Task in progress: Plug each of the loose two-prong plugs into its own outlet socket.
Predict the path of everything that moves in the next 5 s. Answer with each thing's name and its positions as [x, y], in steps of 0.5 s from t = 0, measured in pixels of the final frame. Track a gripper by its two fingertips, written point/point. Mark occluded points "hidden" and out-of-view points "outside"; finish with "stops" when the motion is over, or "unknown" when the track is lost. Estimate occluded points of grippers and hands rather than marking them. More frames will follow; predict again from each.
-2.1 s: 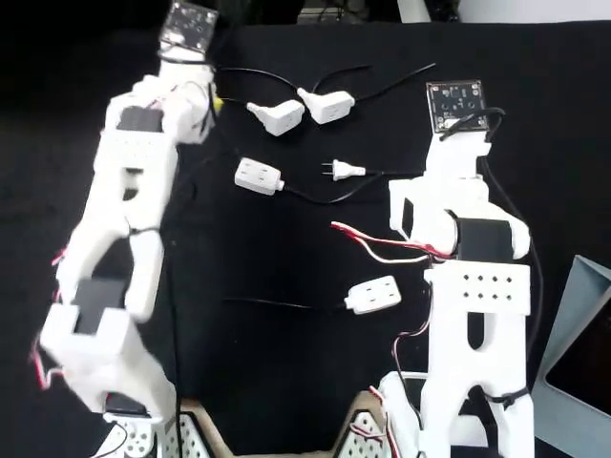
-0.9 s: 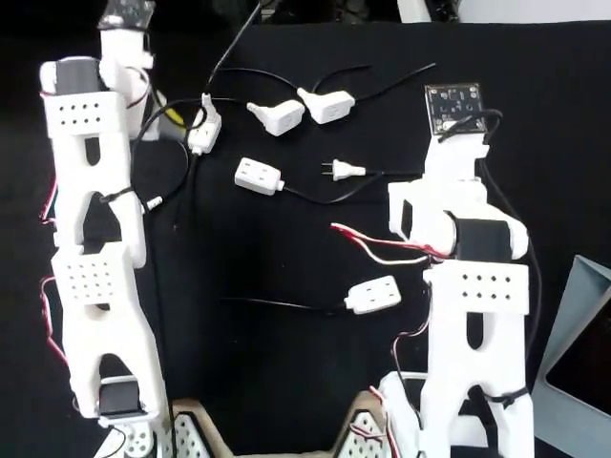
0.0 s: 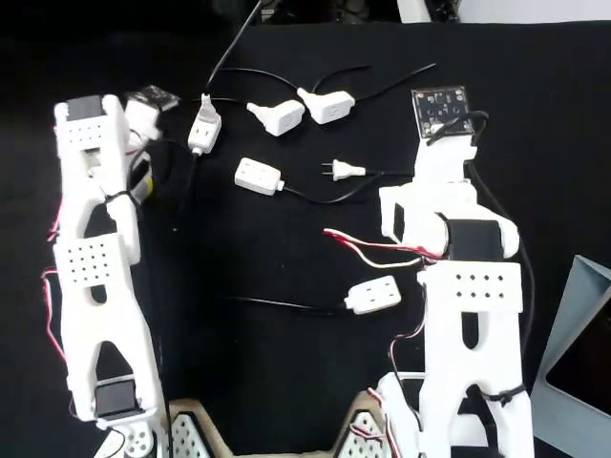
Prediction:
white two-prong plug with black cord: hidden [157, 179] hidden [284, 241] [284, 241] [284, 241] [284, 241] [284, 241] [280, 238] [271, 241] [249, 214]
left gripper: [132, 205]/[144, 201] [149, 180]/[168, 176] [239, 211]/[258, 212] [215, 199]/[267, 206] [175, 217]/[230, 221] [139, 247]/[189, 246] [103, 277]/[147, 270] [105, 279]/[149, 272] [105, 280]/[149, 273] [106, 278]/[150, 271] [100, 237]/[151, 218]
right gripper: [403, 200]/[416, 200] [403, 200]/[416, 200] [406, 200]/[419, 200] [396, 203]/[411, 203] [359, 213]/[378, 210] [317, 223]/[340, 219] [274, 234]/[302, 228] [273, 235]/[296, 238] [273, 230]/[290, 235] [263, 234]/[278, 235] [244, 220]/[259, 213]

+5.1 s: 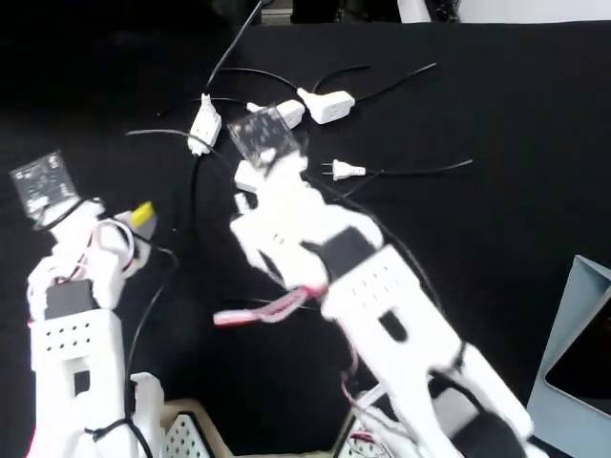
white two-prong plug with black cord: [244, 207] [239, 227] [245, 232] [272, 224] [329, 197] [386, 170] [420, 154] [419, 154] [411, 157] [371, 178] hidden
white outlet socket with black cord: hidden hidden hidden hidden hidden hidden [373, 294] [373, 293] hidden [221, 263] [219, 268]
left gripper: [98, 227]/[151, 204] [153, 201]/[219, 194] [174, 199]/[235, 198] [209, 208]/[263, 217] [265, 234]/[306, 257] [321, 261]/[350, 296] [356, 278]/[378, 320] [345, 278]/[363, 308] [277, 263]/[301, 285] [222, 264]/[250, 279] [154, 270]/[198, 275]
right gripper: [240, 217]/[255, 207] [233, 239]/[250, 226] [238, 242]/[254, 229] [263, 233]/[279, 221] [319, 205]/[336, 196] [376, 177]/[393, 171] [410, 160]/[427, 156] [408, 161]/[425, 156] [401, 164]/[419, 158] [361, 185]/[379, 178] [304, 216]/[319, 208]

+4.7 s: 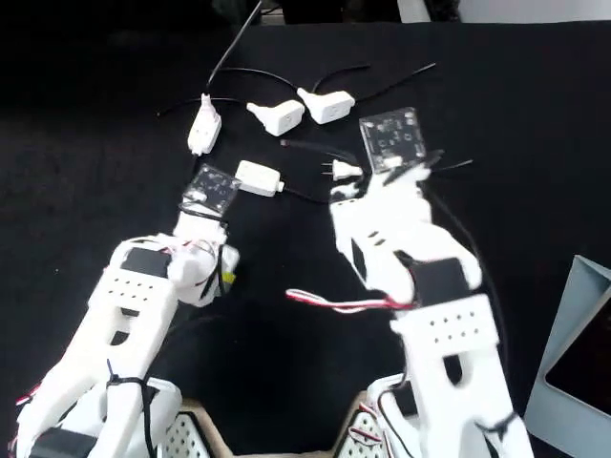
white two-prong plug with black cord: [346, 192] hidden [224, 254] [221, 250] [212, 255] [219, 255] [218, 258] [235, 196] [271, 149] [310, 119] [311, 120]
white outlet socket with black cord: [221, 263] [218, 271] [218, 271] [218, 271] [218, 271] [217, 271] [216, 272] [233, 211] [265, 165] [298, 137] [299, 137]
left gripper: [203, 269]/[233, 281] [120, 271]/[175, 271] [93, 285]/[139, 277] stops
right gripper: [337, 198]/[354, 191] [282, 227]/[296, 219] [222, 260]/[235, 249] [218, 256]/[230, 245] [209, 260]/[221, 249] [215, 261]/[228, 249] [215, 263]/[227, 252] [234, 202]/[246, 191] [270, 156]/[282, 143] [310, 133]/[325, 119] [325, 156]/[351, 156]

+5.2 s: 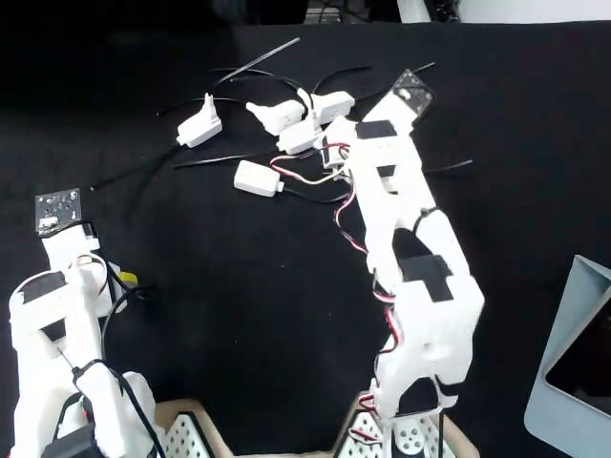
white two-prong plug with black cord: [347, 170] [348, 173] [347, 179] [344, 191] [326, 240] [314, 280] [314, 285] [313, 284] [311, 281] [308, 277] [308, 278]
right gripper: [331, 165]/[362, 171] [336, 169]/[360, 178] [340, 173]/[356, 183] [339, 185]/[352, 193] [319, 236]/[334, 236] [306, 278]/[322, 274] [302, 285]/[323, 279] [299, 283]/[325, 277] [296, 278]/[324, 273] [291, 272]/[321, 267] [291, 272]/[319, 269]

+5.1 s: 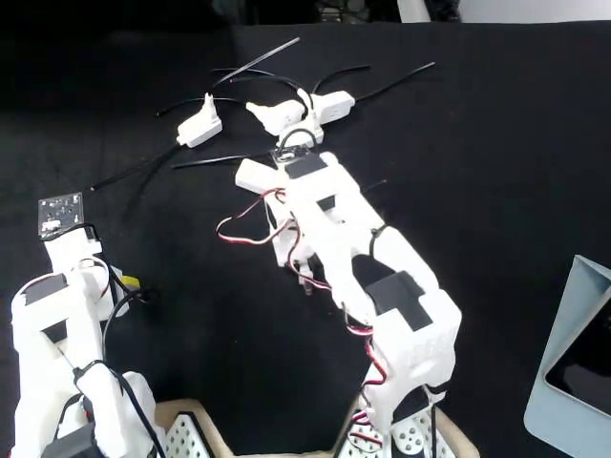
white two-prong plug with black cord: [307, 278] [307, 282] [305, 280] [289, 269] [272, 259] [259, 254] [264, 263] [288, 243] [336, 214] stops
white outlet socket with black cord: [260, 177] [260, 177] [260, 177] [260, 177] [260, 177] [260, 177] [260, 177] [260, 177] [259, 178] [258, 181] [262, 202]
left gripper: [94, 292]/[139, 283] [94, 292]/[139, 283] [94, 292]/[139, 283] [115, 266]/[167, 257] [136, 240]/[195, 231] [163, 220]/[226, 216] [198, 224]/[255, 237] [180, 212]/[239, 222] [190, 190]/[246, 195] [206, 171]/[257, 171] [210, 184]/[258, 186]
right gripper: [291, 272]/[319, 269] [297, 277]/[317, 273] [296, 274]/[314, 271] [280, 270]/[298, 264] [264, 267]/[282, 257] [252, 268]/[270, 255] [256, 275]/[274, 262] [275, 244]/[296, 236] [325, 215]/[344, 208] stops

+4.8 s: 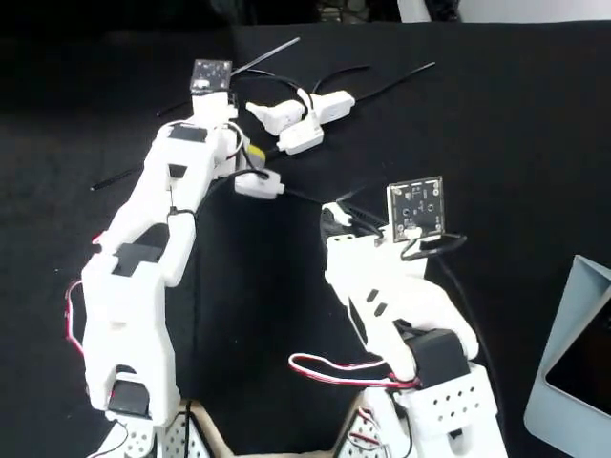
white two-prong plug with black cord: [336, 214] [336, 214] [326, 227] hidden hidden hidden hidden hidden hidden hidden [259, 165]
white outlet socket with black cord: [258, 183] [267, 229] [267, 229] [267, 229] [267, 229] [265, 229] hidden hidden hidden hidden [268, 171]
left gripper: [216, 159]/[264, 157] [202, 220]/[249, 230] [158, 230]/[211, 225] [129, 258]/[182, 252] [106, 281]/[159, 274] [108, 283]/[161, 277] stops
right gripper: [325, 215]/[344, 208] [325, 215]/[344, 208] [314, 229]/[334, 220] [284, 231]/[301, 221] [261, 232]/[274, 222] [260, 234]/[274, 224] [256, 237]/[271, 226] [253, 239]/[267, 229] [263, 215]/[279, 204] [277, 184]/[294, 172] [285, 166]/[304, 153]

